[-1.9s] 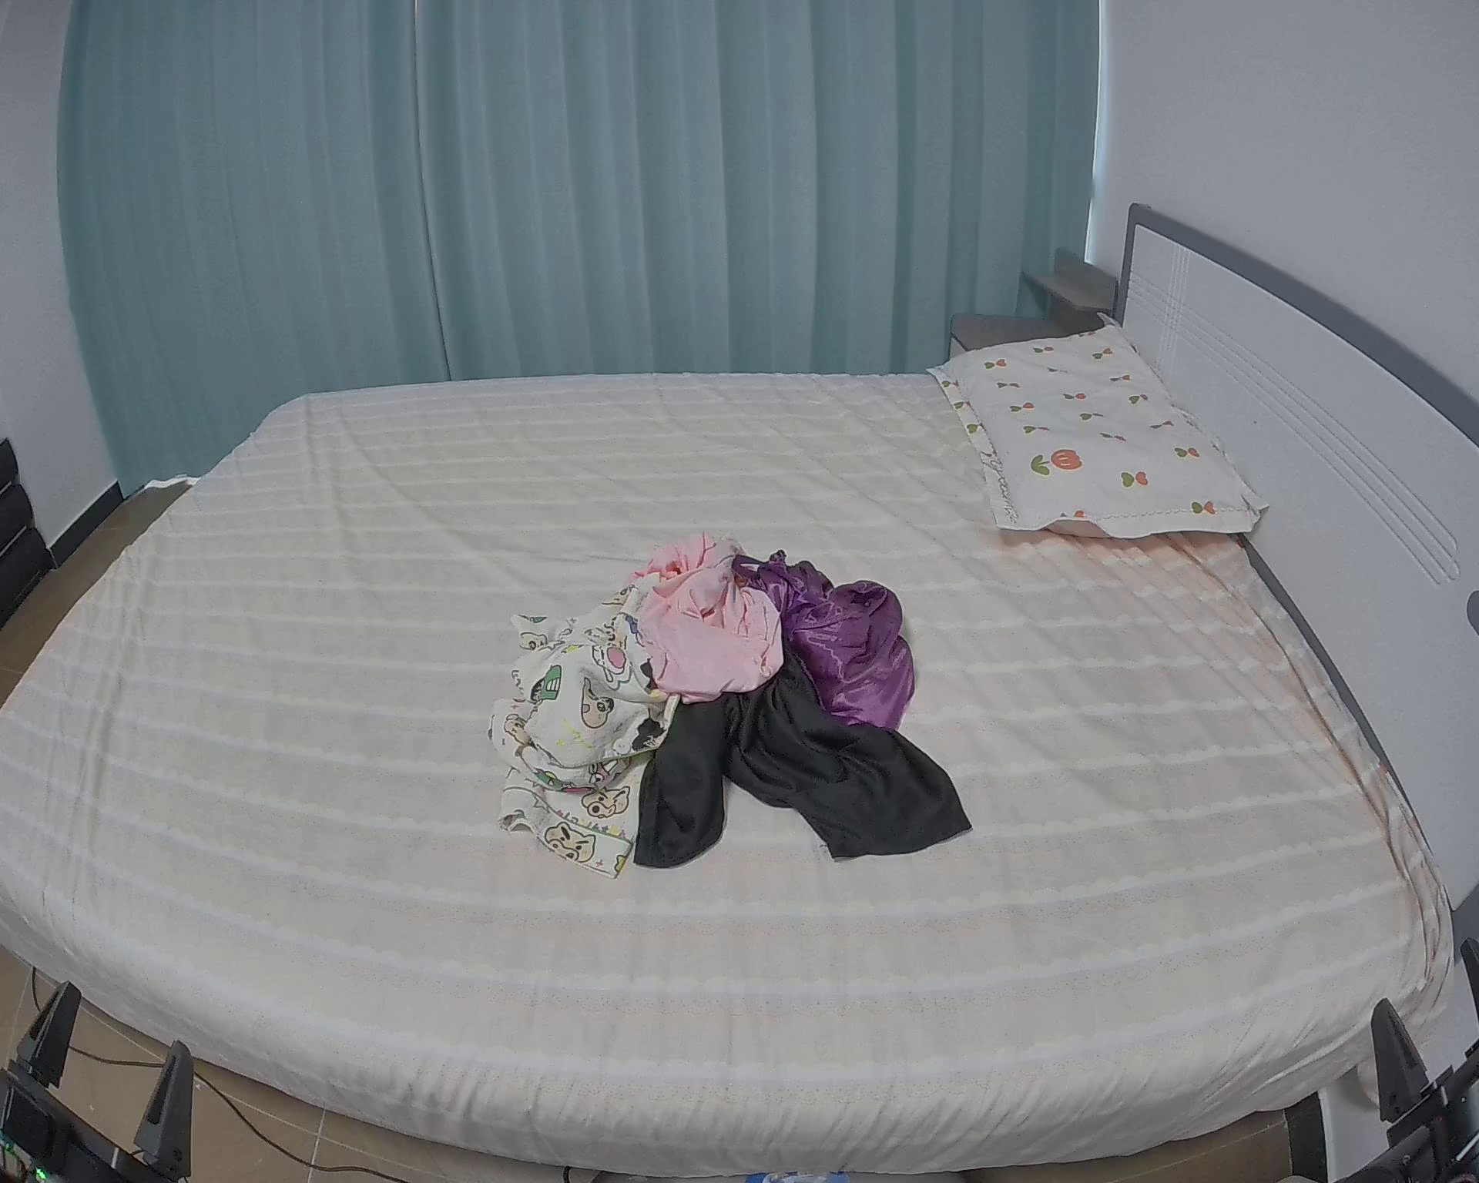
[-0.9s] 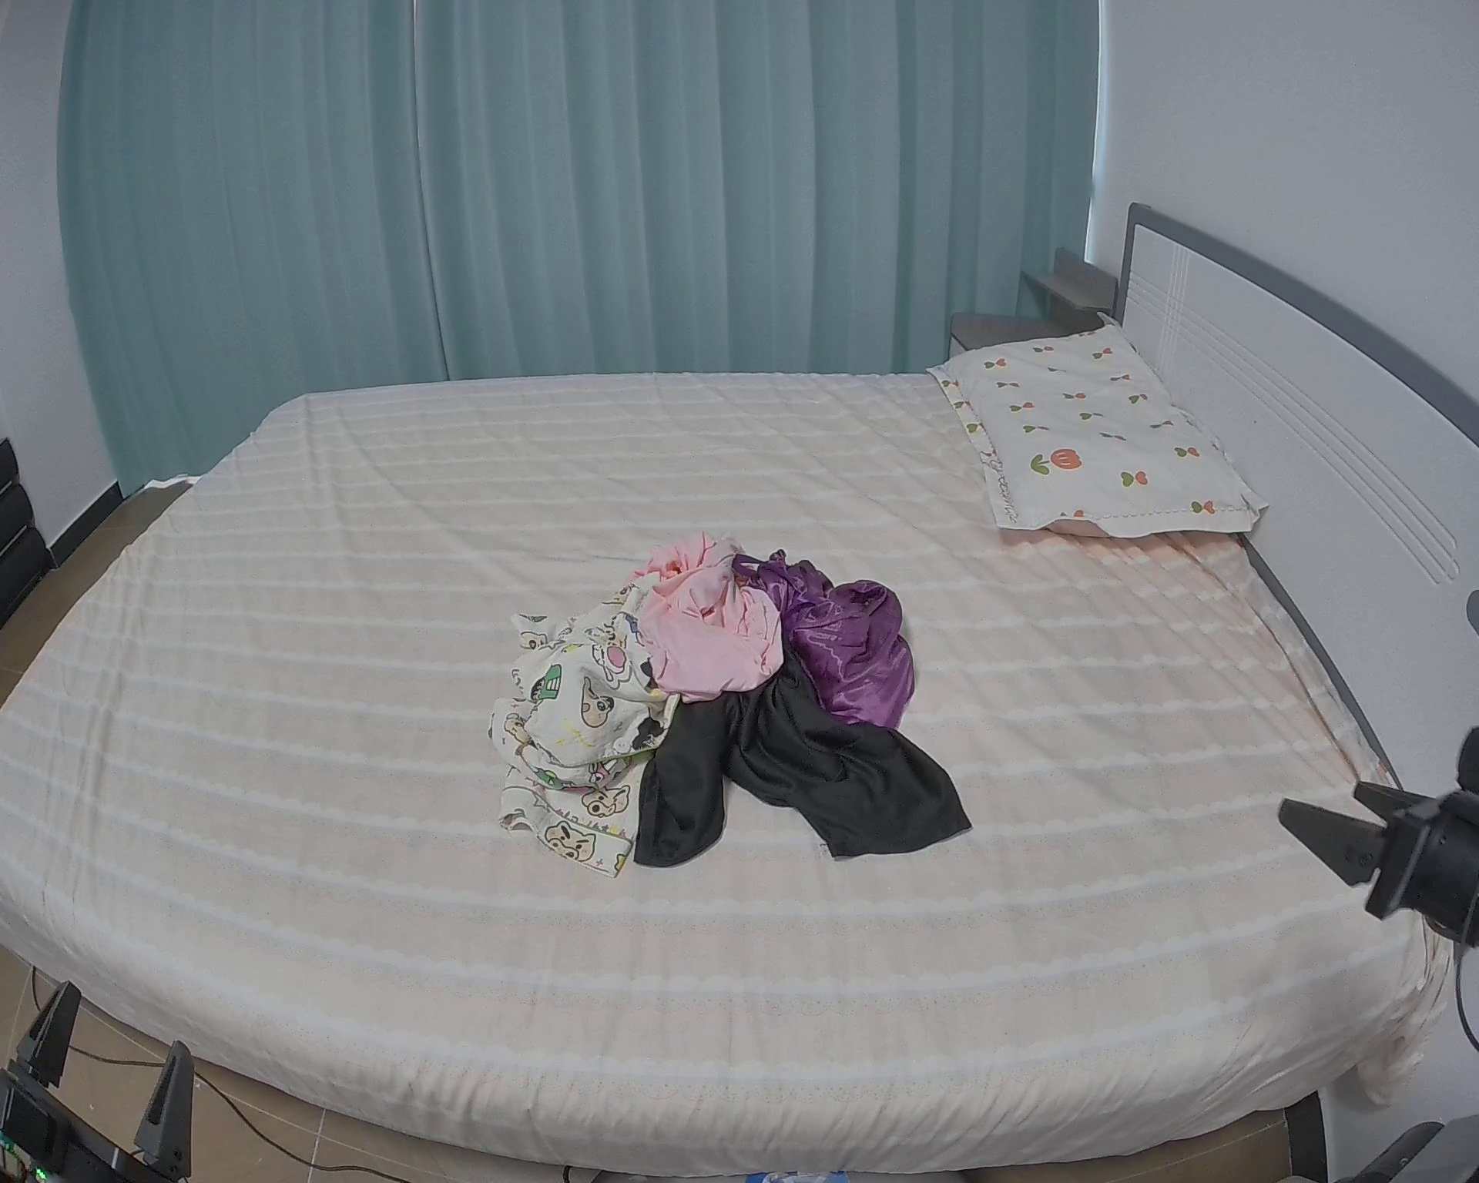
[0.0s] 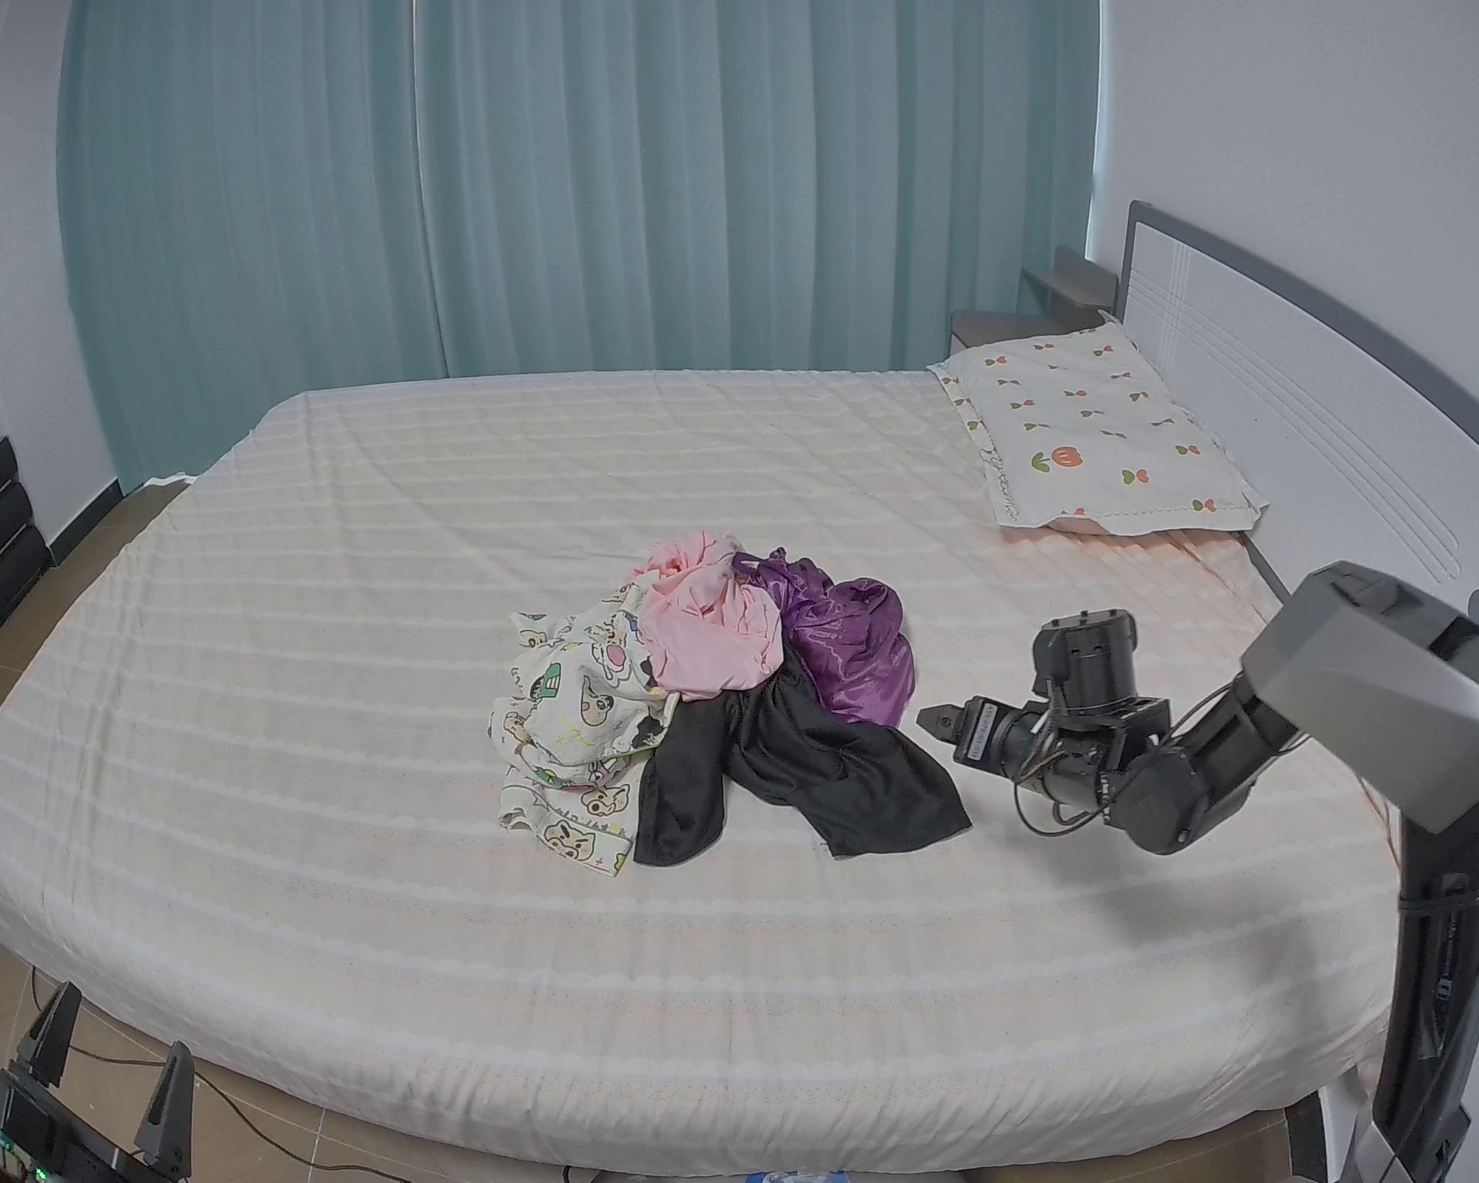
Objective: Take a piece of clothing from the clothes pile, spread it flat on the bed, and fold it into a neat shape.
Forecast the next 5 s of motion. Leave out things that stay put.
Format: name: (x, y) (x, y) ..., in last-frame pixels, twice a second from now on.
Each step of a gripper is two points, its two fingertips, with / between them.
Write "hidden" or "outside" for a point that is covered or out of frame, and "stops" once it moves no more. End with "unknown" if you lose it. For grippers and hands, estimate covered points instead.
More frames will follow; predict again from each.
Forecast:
robot's left gripper: (75, 987)/(181, 1046) (75, 987)/(181, 1046) (75, 987)/(181, 1046) (64, 977)/(167, 1036) (77, 873)/(169, 927) (280, 814)/(377, 789) (523, 804)/(627, 753) (622, 814)/(716, 769) (640, 834)/(732, 794) (627, 840)/(721, 803) (639, 848)/(718, 818)
robot's right gripper: (921, 712)/(1009, 742) (899, 758)/(986, 776) (861, 785)/(920, 791) (912, 808)/(916, 809) (934, 796)/(938, 798) (951, 796)/(955, 799) (963, 797)/(967, 800) stops

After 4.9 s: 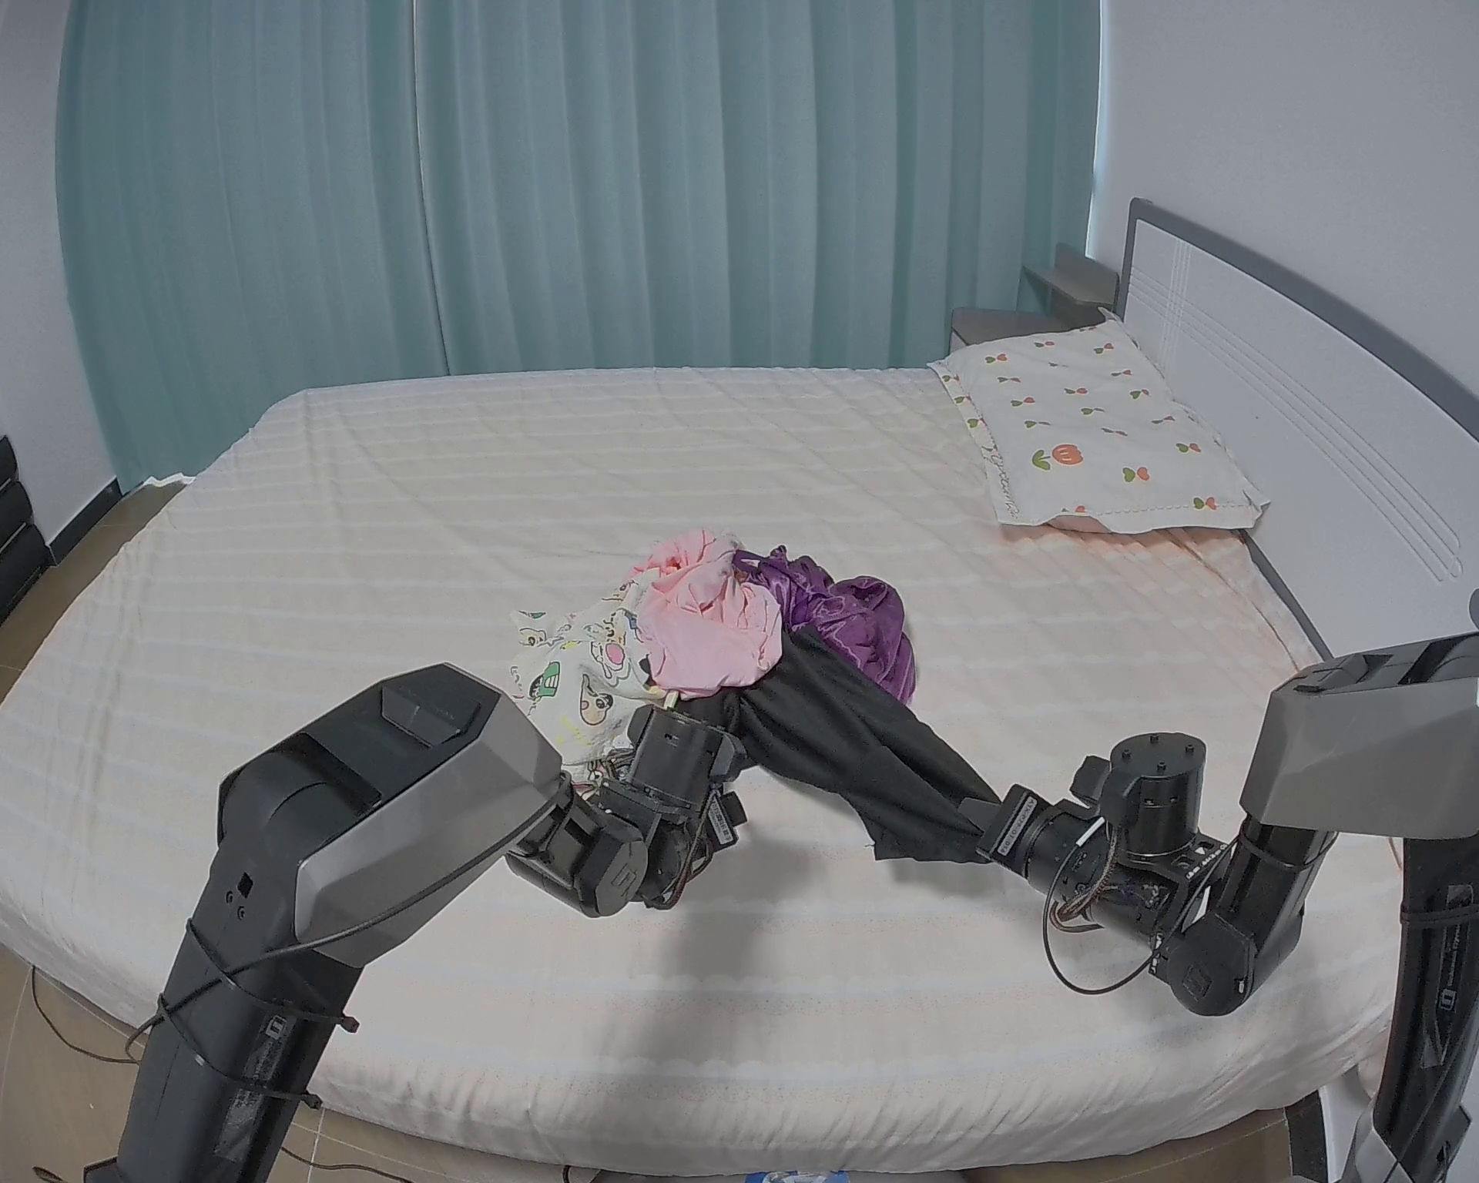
black t-shirt: (813, 753) (819, 738) (808, 726) (761, 752) (756, 797) (757, 817) (759, 814) (761, 799) (765, 789) (776, 780) (788, 771)
robot's left gripper: (633, 845)/(727, 808) (673, 831)/(679, 829) (657, 689)/(663, 684) (556, 621)/(562, 614) (551, 676)/(557, 670) (572, 724)/(577, 718) (577, 740)/(582, 733) (579, 747)/(584, 741) (541, 698)/(546, 691) (499, 655)/(503, 648) (469, 623)/(473, 615)
robot's right gripper: (969, 798)/(973, 801) (968, 791)/(972, 794) (989, 657)/(992, 660) (1032, 540)/(1035, 544) (994, 602)/(998, 606) (1001, 630)/(1005, 634) (1007, 638)/(1011, 641) (1007, 636)/(1010, 639) (1018, 596)/(1022, 600) (1019, 563)/(1022, 566) (1001, 527)/(1004, 530)

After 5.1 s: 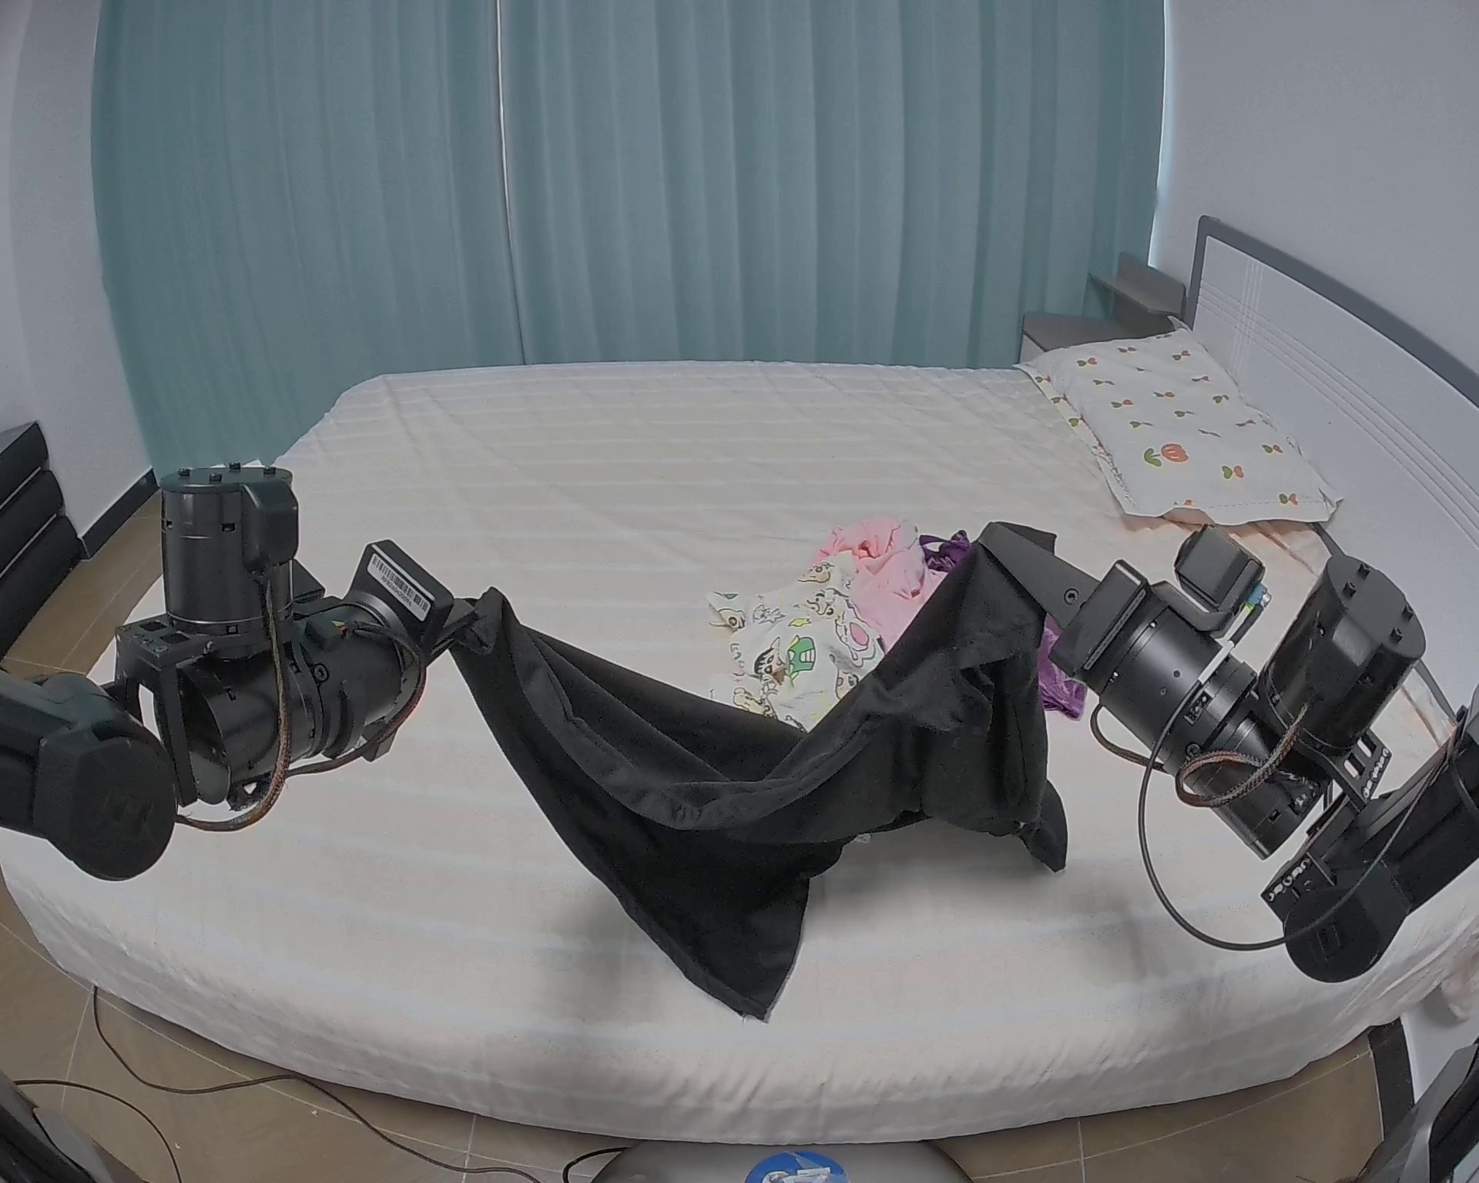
black t-shirt: (790, 769) (770, 767) (753, 763) (747, 774) (759, 769) (797, 713) (813, 709) (767, 765) (754, 846) (758, 885) (739, 936)
robot's left gripper: (464, 618)/(468, 610) (442, 598)/(446, 590) (421, 580)/(425, 571) (424, 587)/(428, 579) (416, 597)/(420, 589) (333, 504)/(336, 494) (330, 494)/(333, 484) (398, 554)/(402, 547) (446, 615)/(449, 608) (468, 661)/(483, 632) (460, 727)/(505, 638)
robot's right gripper: (997, 522)/(1001, 525) (971, 477)/(974, 480) (979, 447)/(982, 451) (1004, 502)/(1008, 504) (1053, 528)/(1056, 531) (1237, 246)/(1235, 252) (1110, 183)/(1112, 189) (1001, 305)/(1004, 310) (952, 418)/(956, 422) (905, 485)/(924, 502) (892, 620)/(964, 658)

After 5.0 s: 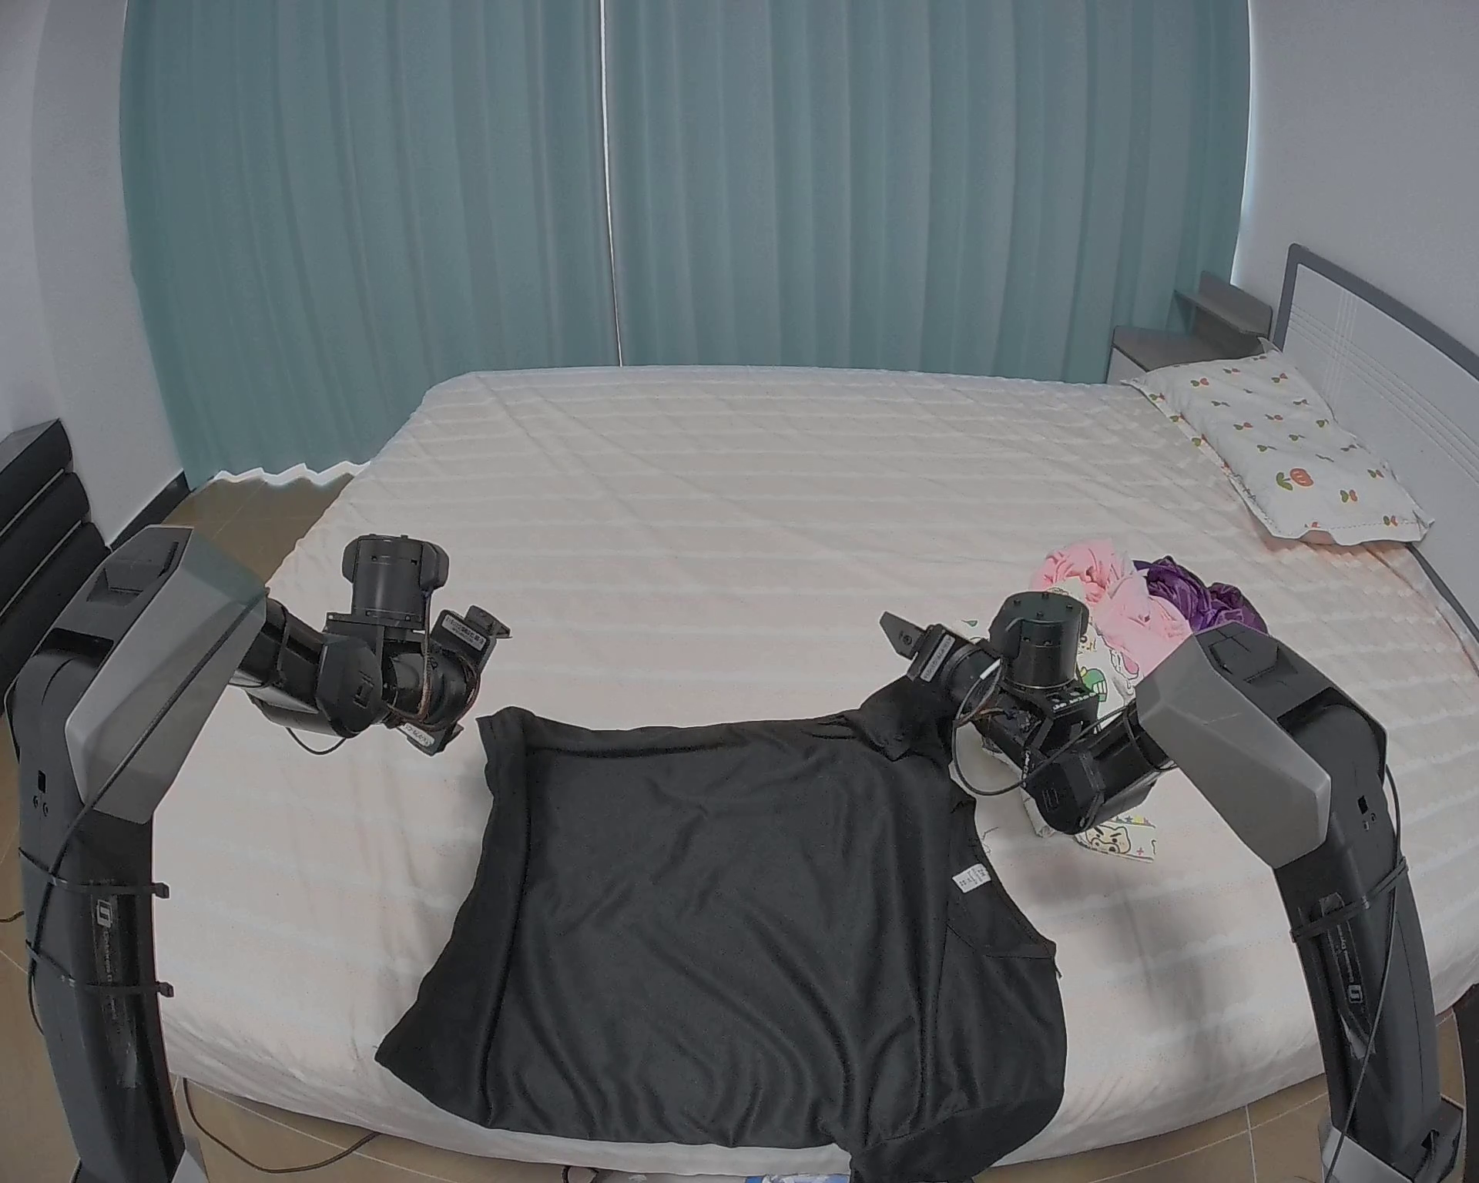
black t-shirt: (739, 936) (739, 936) (739, 936) (746, 923) (754, 912) (804, 910) (826, 903) (838, 894) (848, 887) (852, 886) (862, 882)
robot's left gripper: (460, 727)/(505, 638) (449, 763)/(503, 672) (441, 820)/(500, 727) (437, 872)/(494, 776) (435, 892)/(488, 792) (426, 894)/(478, 795) (435, 906)/(488, 805) (462, 920)/(518, 819) stops
robot's right gripper: (892, 620)/(964, 658) (926, 581)/(999, 622) (937, 627)/(1009, 674) (979, 719)/(1049, 774) (1022, 757)/(1082, 819) (1029, 785)/(1092, 837) (1063, 817)/(1130, 853) (1068, 822)/(1135, 851) (1083, 827)/(1107, 838) (1148, 827)/(1151, 829) (1199, 806)/(1202, 808)

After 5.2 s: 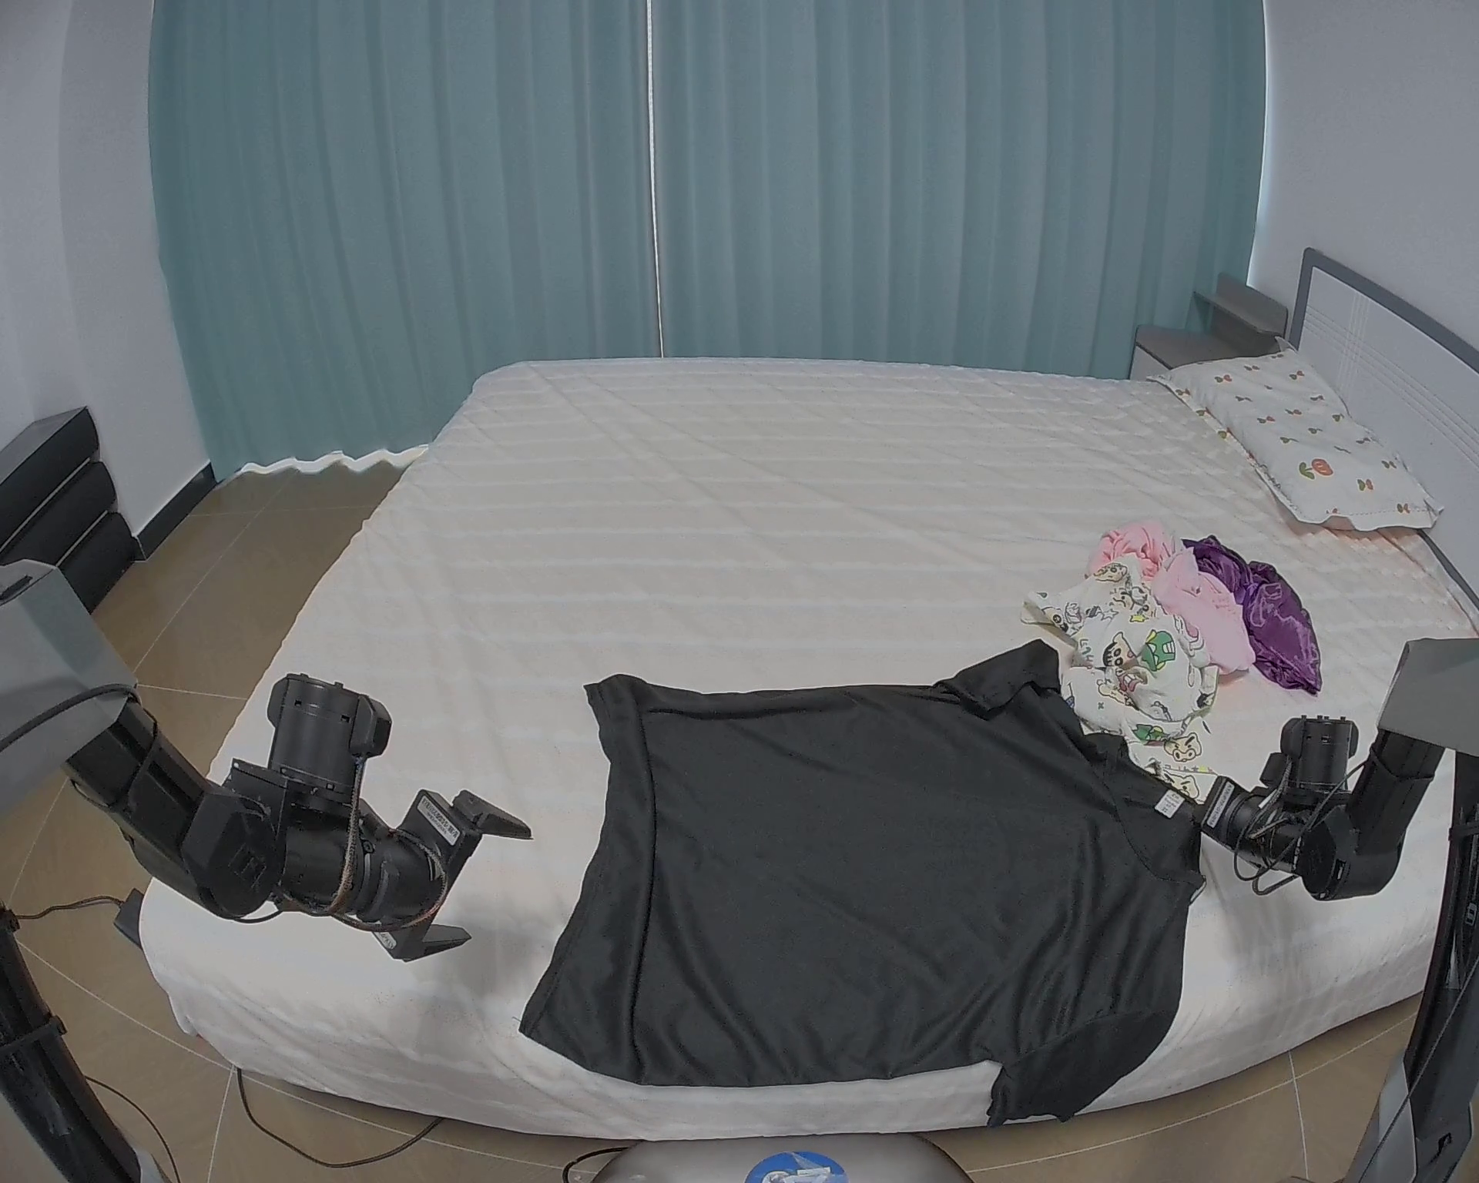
black t-shirt: (867, 880) (864, 873) (862, 866) (861, 860) (860, 855) (856, 854) (849, 857) (847, 857) (846, 857) (846, 883) (848, 936)
robot's left gripper: (470, 933)/(529, 834) (494, 954)/(560, 859) (497, 951)/(571, 866) (507, 978)/(597, 920) (544, 970)/(555, 963) (488, 1022)/(494, 1020) (462, 1031)/(523, 1004) (473, 936)/(553, 869) (504, 858)/(572, 780) (506, 855)/(569, 772) (514, 829)/(576, 747)
robot's right gripper: (1201, 806)/(1206, 809) (1183, 785)/(1238, 830) (1165, 799)/(1216, 848) (1151, 819)/(1204, 867) (1151, 818)/(1201, 868) (1152, 817)/(1202, 867) (1150, 828)/(1202, 877) (1142, 845)/(1194, 889) (1128, 827)/(1180, 870) (1125, 808)/(1176, 851) (1097, 774)/(1151, 815)

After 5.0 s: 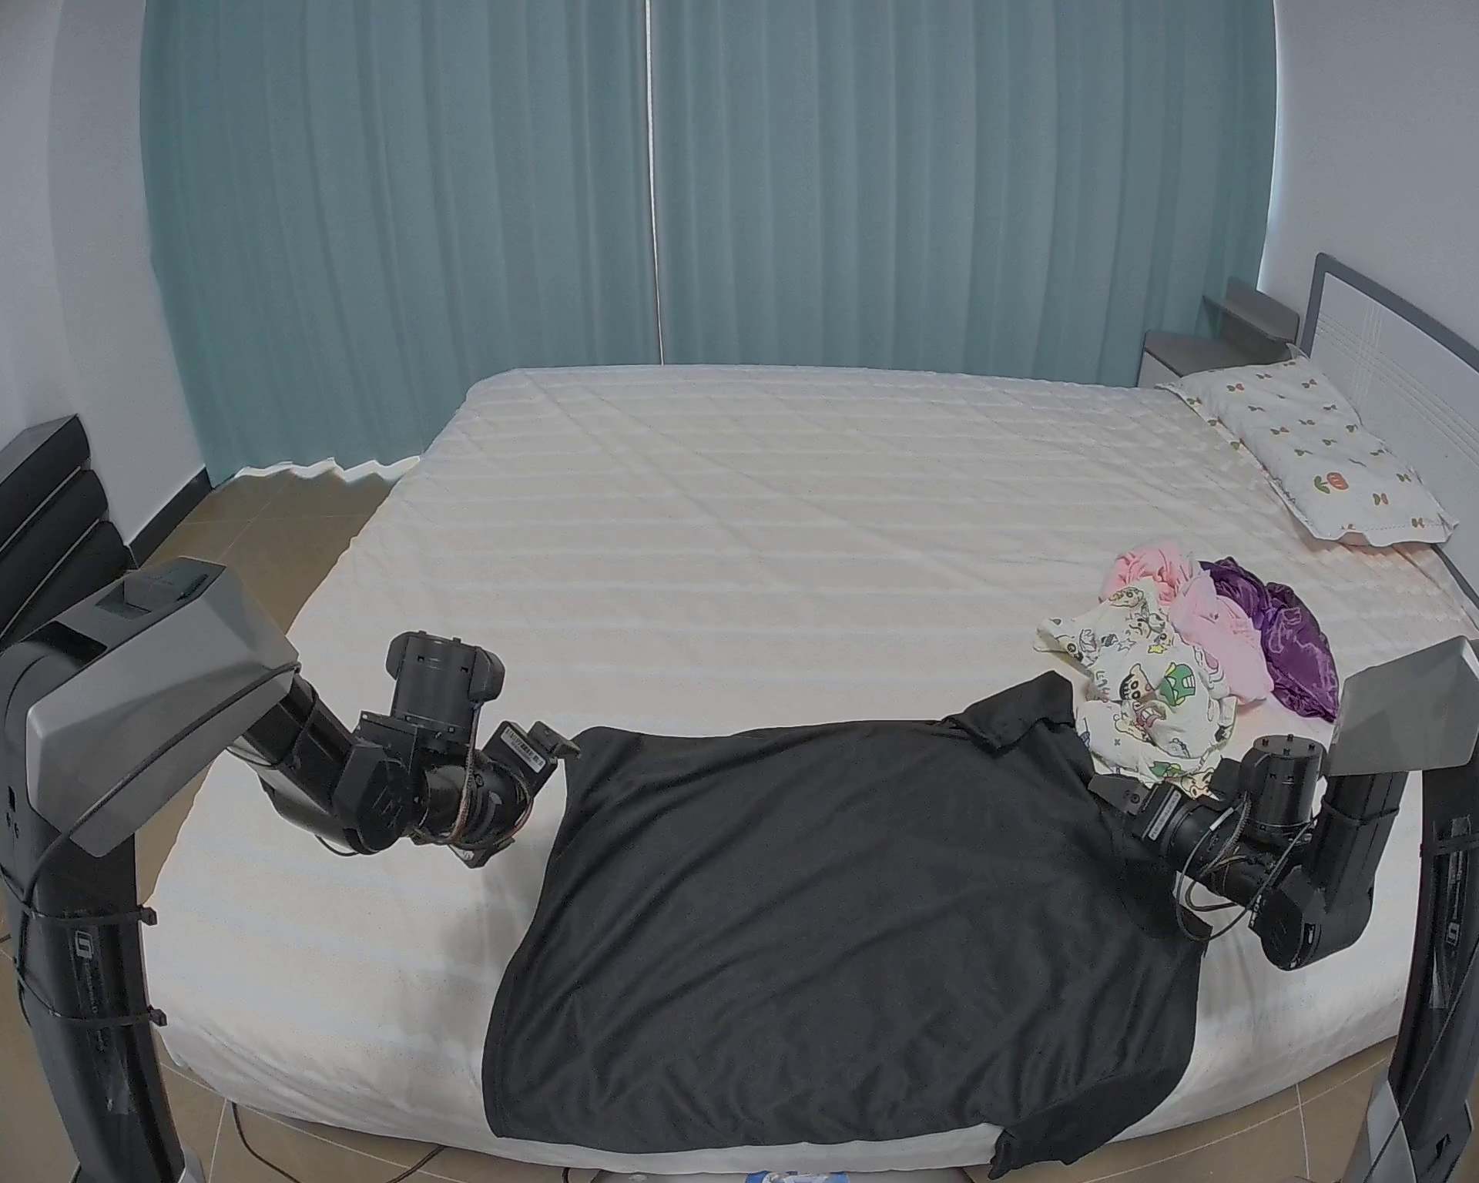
robot's left gripper: (514, 829)/(576, 747) (539, 750)/(606, 679) (551, 768)/(619, 711) (577, 748)/(581, 744) (538, 713)/(542, 709) (512, 730)/(561, 669) (510, 742)/(557, 664) (501, 744)/(547, 664) stops
robot's right gripper: (1097, 774)/(1151, 815) (1090, 774)/(1145, 815) (1082, 772)/(1140, 814) (1058, 748)/(1118, 793) (1025, 685)/(1082, 743) (970, 663)/(1030, 721) (952, 670)/(1012, 726) (948, 605)/(997, 666) (959, 551)/(1008, 612) (945, 646)/(1002, 702) (898, 630)/(948, 690)

